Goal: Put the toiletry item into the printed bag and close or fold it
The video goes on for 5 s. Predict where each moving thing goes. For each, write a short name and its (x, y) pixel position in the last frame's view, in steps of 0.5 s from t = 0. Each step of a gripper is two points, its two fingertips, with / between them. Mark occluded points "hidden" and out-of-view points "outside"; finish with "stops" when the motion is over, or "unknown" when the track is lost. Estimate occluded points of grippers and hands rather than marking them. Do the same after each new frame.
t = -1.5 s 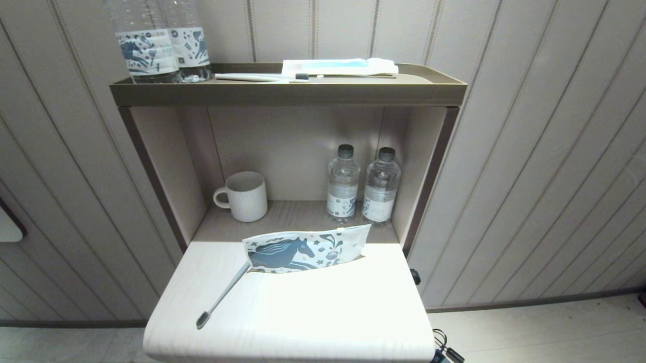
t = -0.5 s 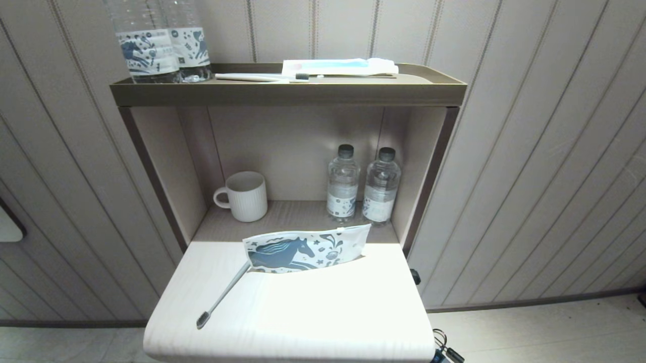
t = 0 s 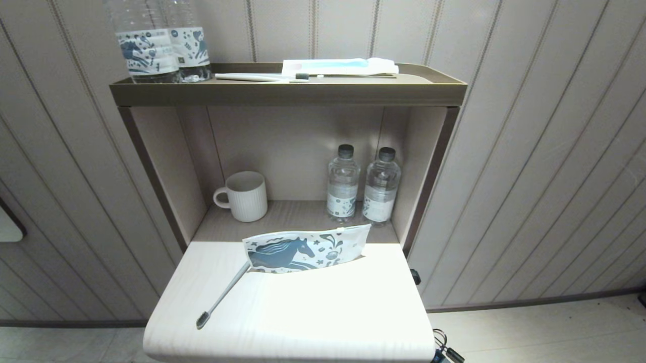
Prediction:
robot's right gripper: outside (548, 189)/(553, 187) (441, 210)/(466, 189) (394, 232)/(417, 194) (364, 237)/(387, 197) (353, 239)/(377, 201) (346, 245)/(369, 209) (336, 251)/(358, 216) (335, 258)/(356, 225) stops

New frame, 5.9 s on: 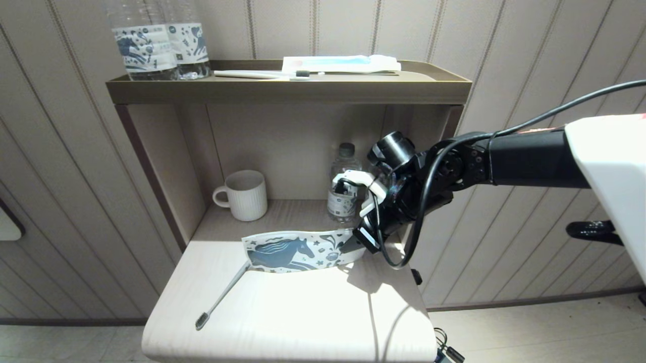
horse-printed zip bag: (305, 250) (319, 238) (333, 234) (338, 254) (345, 265) (331, 262) (307, 265) (306, 266) (305, 266) (306, 265) (322, 258)
robot's left gripper: outside outside outside outside (81, 204)/(80, 206) (242, 199)/(242, 200) (289, 183)/(299, 203) (303, 196)/(318, 232) (313, 197)/(332, 232) (319, 202)/(340, 238) (298, 193)/(315, 238)
robot's right gripper: (342, 247)/(349, 234) (347, 244)/(347, 243) (366, 245)/(366, 244) (384, 273)/(385, 271) (398, 283)/(399, 280) (383, 276)/(384, 273) (361, 279)/(361, 276) (355, 283)/(356, 280) (342, 278)/(343, 275) (339, 281)/(340, 278) (363, 272)/(363, 269)

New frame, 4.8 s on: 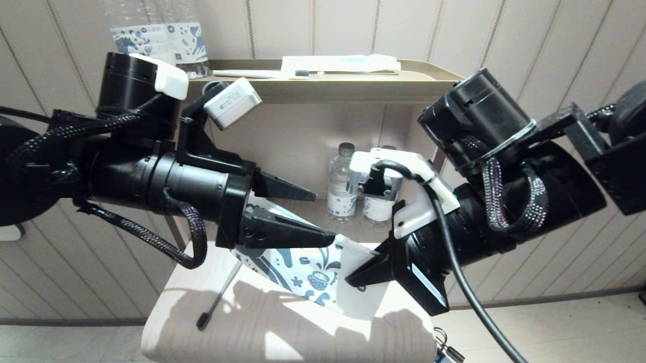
horse-printed zip bag: (310, 262) (336, 255) (305, 280) (274, 286) (260, 280) (272, 274) (298, 270) (306, 267) (307, 262) (296, 261) (291, 256)
robot's left gripper: (313, 196)/(334, 235) (275, 199)/(280, 254) (279, 175)/(274, 221) (285, 188)/(276, 230) (288, 185)/(282, 220) (277, 199)/(274, 235) (271, 198)/(267, 234) (248, 168)/(239, 194) (234, 171)/(224, 190) (245, 183)/(229, 205) (245, 183)/(224, 206)
robot's right gripper: (347, 279)/(347, 276) (378, 274)/(379, 271) (357, 300)/(357, 297) (322, 302)/(322, 299) (313, 303)/(313, 299) (315, 285)/(315, 282) (339, 282)/(340, 279) (353, 289)/(353, 286) (363, 283)/(363, 280) (350, 282)/(350, 278) (345, 278)/(345, 274)

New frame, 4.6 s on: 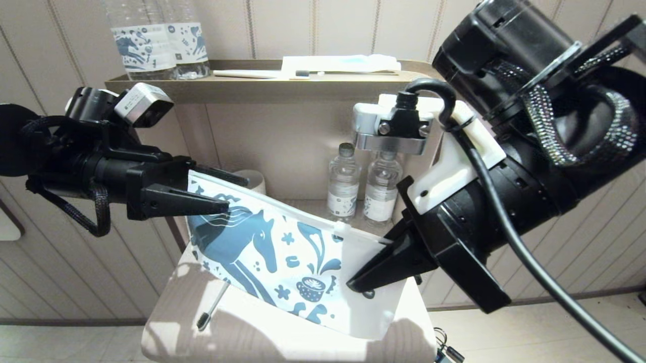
horse-printed zip bag: (294, 260) (291, 255) (288, 250) (285, 245) (284, 239) (284, 234) (286, 232) (288, 231) stops
robot's left gripper: (246, 183)/(227, 205) (245, 183)/(224, 207) (244, 191)/(233, 203) (240, 198)/(239, 198) (242, 199)/(241, 200) (244, 200)/(243, 201) stops
robot's right gripper: (347, 284)/(347, 281) (345, 276)/(345, 273) (342, 272)/(342, 269) (334, 269)/(335, 266) (334, 255)/(334, 253) (328, 278)/(336, 241) (337, 282)/(347, 237) (352, 279)/(357, 234) (335, 276)/(346, 226) stops

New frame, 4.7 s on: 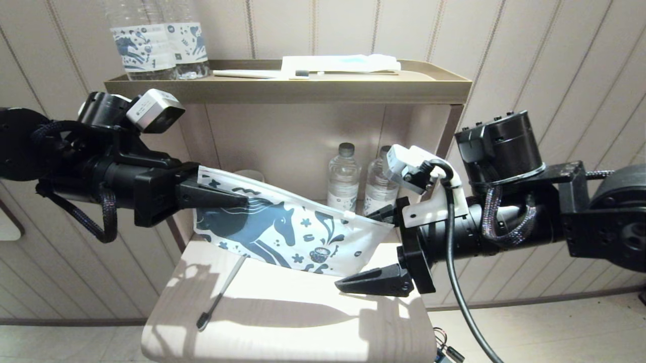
horse-printed zip bag: (292, 231) (291, 232) (291, 234) (291, 235) (297, 233) (308, 225) (326, 262) (329, 280) (326, 285) (306, 283) (286, 277)
robot's left gripper: (246, 199)/(246, 200) (247, 200)/(247, 200) (248, 200)/(247, 201) (250, 202)/(250, 202) (256, 199)/(251, 206) (249, 178)/(237, 191) (246, 157)/(238, 172) (254, 168)/(252, 201) (257, 179)/(254, 202) (260, 191)/(260, 191) (264, 195)/(264, 195)
robot's right gripper: (336, 283)/(348, 226) (335, 280)/(346, 226) (339, 258)/(341, 248) (339, 257)/(340, 255) (339, 258)/(340, 256) (348, 246)/(349, 244) (368, 263)/(368, 261) (367, 290)/(367, 287) (369, 291)/(369, 288) (343, 291)/(343, 288) (321, 285)/(322, 283)

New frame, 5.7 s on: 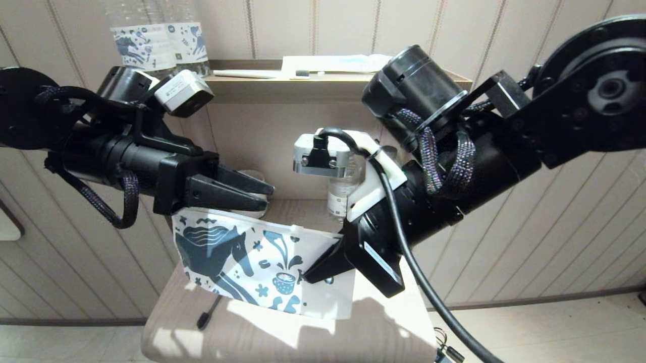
horse-printed zip bag: (264, 264) (266, 269) (264, 270) (262, 269) (262, 265) (263, 261) (264, 261) (265, 259) (268, 259) (274, 259) (282, 250)
robot's left gripper: (271, 191)/(265, 204) (275, 188)/(266, 205) (279, 190)/(270, 220) (282, 189)/(273, 225) (282, 192)/(265, 228) (289, 201)/(272, 240) (294, 208)/(278, 250) (297, 213)/(282, 251) (292, 232)/(292, 234) (292, 231)/(292, 232) (278, 193)/(278, 193)
robot's right gripper: (304, 277)/(304, 274) (302, 282)/(303, 279) (289, 281)/(290, 279) (289, 281)/(290, 278) (292, 274)/(293, 272) (292, 272)/(293, 270) (292, 271)/(293, 269) (294, 268)/(295, 266) (295, 266)/(296, 264) (295, 266)/(295, 264) (311, 258)/(312, 257)

